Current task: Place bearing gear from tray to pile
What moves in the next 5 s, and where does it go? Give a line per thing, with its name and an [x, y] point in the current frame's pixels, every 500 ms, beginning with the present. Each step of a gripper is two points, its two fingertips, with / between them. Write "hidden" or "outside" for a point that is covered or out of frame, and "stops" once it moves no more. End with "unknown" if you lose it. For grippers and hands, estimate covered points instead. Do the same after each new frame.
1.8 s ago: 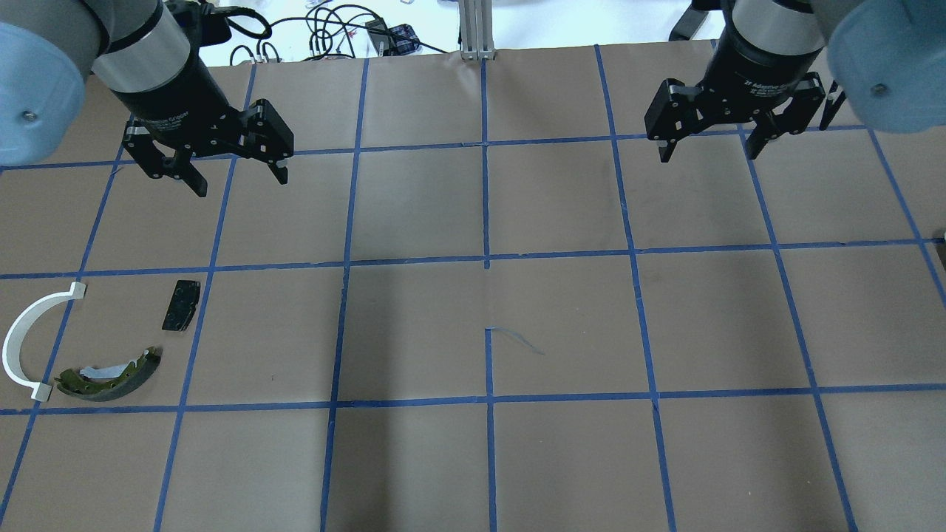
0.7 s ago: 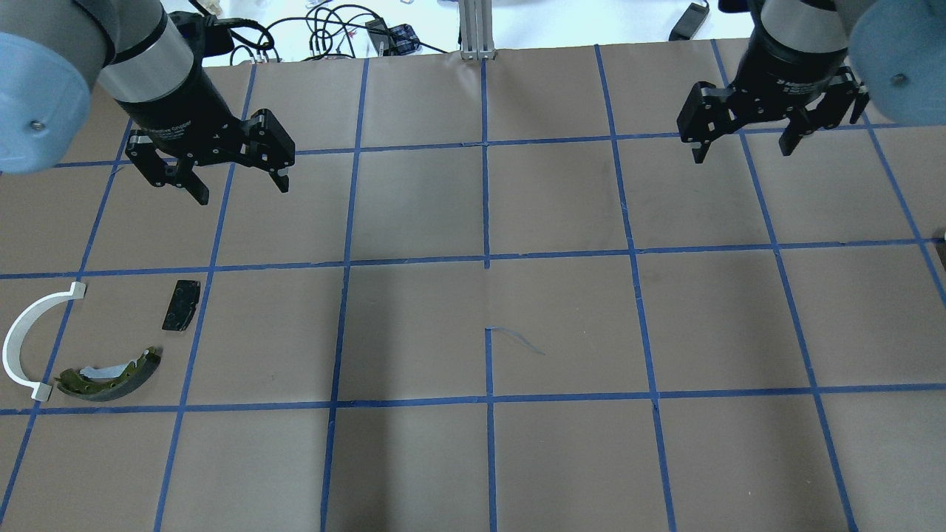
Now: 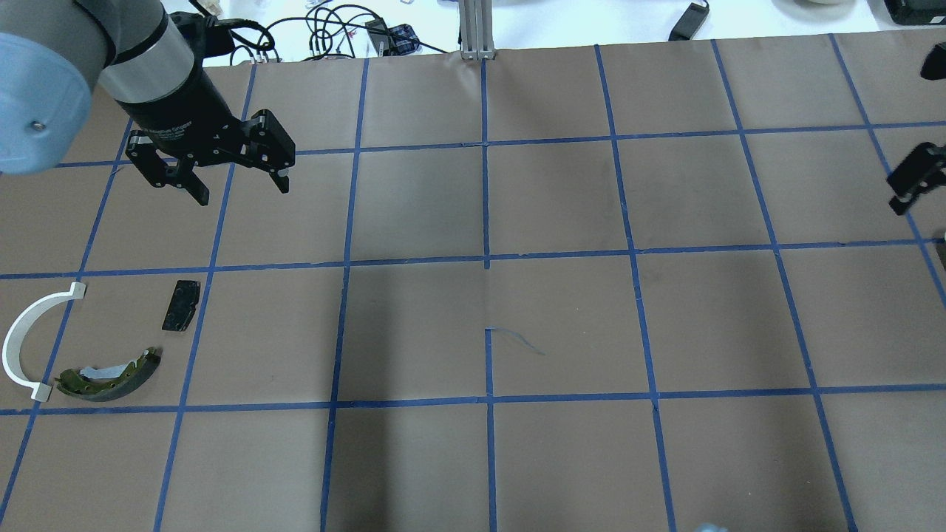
small black bearing gear: hidden hidden hidden hidden hidden hidden hidden hidden [603, 220] [516, 259] [470, 282]
robot's right gripper: [912, 200]/outside outside outside outside outside outside outside [820, 193]/[836, 193] [611, 218]/[626, 222] [492, 268]/[506, 273] [474, 285]/[487, 289]

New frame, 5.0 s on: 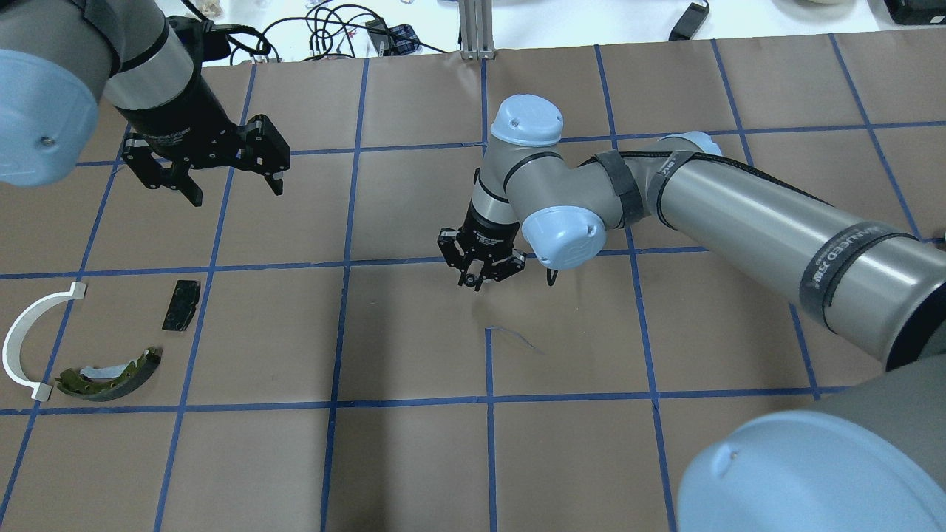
small black bearing gear: [470, 282] [469, 290] [469, 291] [469, 291] [469, 291] [469, 291] [469, 291] [469, 291] [469, 291] [442, 277] [413, 262]
robot's left gripper: [201, 202]/[276, 191] [199, 200]/[271, 189] [241, 198]/[310, 187] [351, 209]/[410, 196] [415, 241]/[469, 233] [443, 267]/[495, 259] [441, 291]/[487, 286] [448, 296]/[478, 293] [450, 296]/[478, 292] [456, 295]/[473, 292] [441, 280]/[454, 278]
robot's right gripper: [474, 285]/[488, 289] [468, 265]/[507, 276] [532, 207]/[590, 215] [729, 174]/[797, 166] outside outside outside outside outside outside outside

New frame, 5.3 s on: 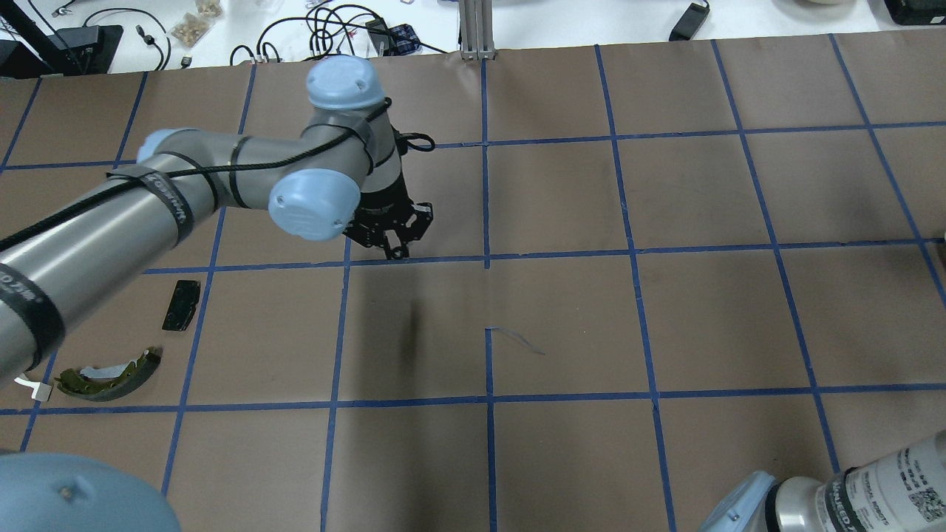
small black bearing gear: [396, 253] [257, 218] [144, 248] [124, 285] [125, 303] [132, 310] [136, 313] stops
small black bearing gear: hidden hidden hidden [632, 214] [528, 252] [492, 261] [489, 265] [492, 270] stops
robot's left gripper: [391, 258]/[405, 256] [248, 218]/[263, 217] [118, 255]/[133, 255] [116, 291]/[130, 292] [114, 311]/[127, 312] [121, 315]/[134, 316] [127, 320]/[141, 321] [103, 292]/[155, 293] [147, 228]/[203, 226] [290, 212]/[346, 207] [387, 234]/[441, 227]
robot's right gripper: outside outside [790, 174]/[803, 170] [626, 215]/[640, 213] [522, 255]/[537, 256] [494, 260]/[508, 262] [489, 266]/[505, 267] [469, 227]/[523, 228] [531, 134]/[600, 129] [641, 154]/[710, 144] [644, 124]/[723, 113]

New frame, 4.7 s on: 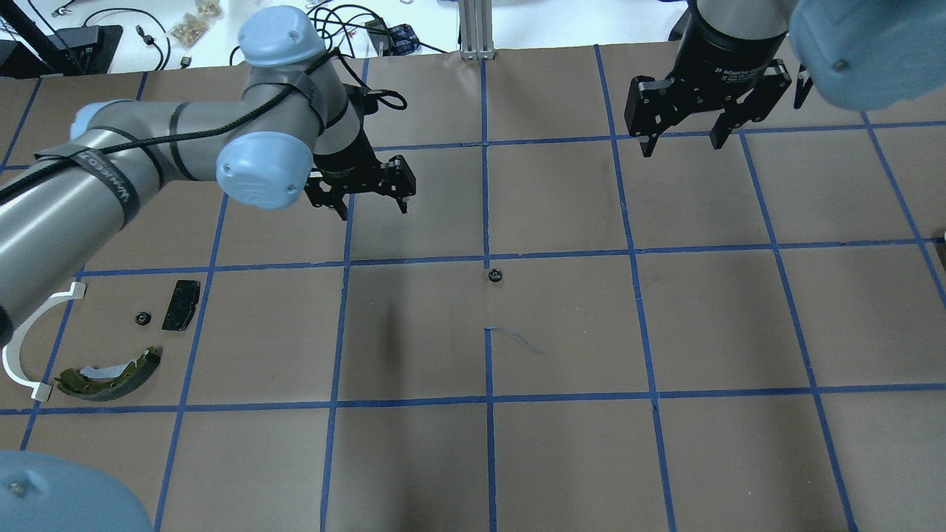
small black bearing gear: [495, 275] [495, 275] [495, 275] [495, 275] [495, 275] [479, 261] [406, 213] [267, 194] [164, 221] [100, 255] [108, 281]
robot's left gripper: [344, 218]/[399, 211] [415, 245]/[468, 239] [456, 262]/[508, 258] [475, 274]/[511, 271] [486, 278]/[505, 276] [487, 272]/[500, 271] [405, 215]/[418, 212] [257, 196]/[271, 196] [149, 225]/[163, 223] [87, 261]/[101, 260] [98, 287]/[111, 286]
robot's right gripper: [650, 151]/[714, 141] [646, 129]/[726, 119] [647, 143]/[729, 139] [644, 131]/[726, 127] stops

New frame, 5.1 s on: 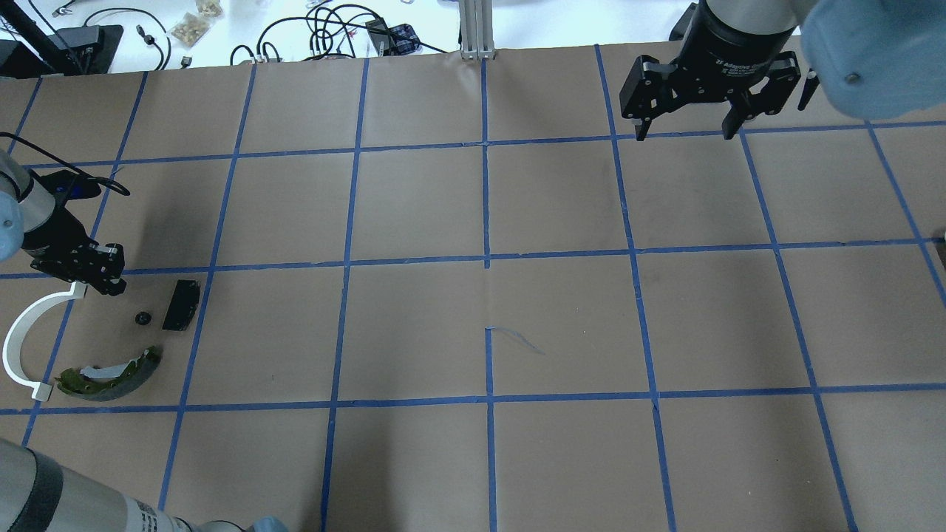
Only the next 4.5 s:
small black bearing gear: [112, 288] [116, 306] [121, 312] [127, 315] stops
robot's left gripper: [103, 295]/[116, 293] [106, 312]/[119, 311] [111, 319]/[124, 318] [116, 322]/[128, 321] [116, 319]/[129, 318] [91, 310]/[136, 306] [76, 258]/[133, 254] [108, 186]/[174, 174] [189, 175]/[261, 173] [225, 179]/[298, 180]

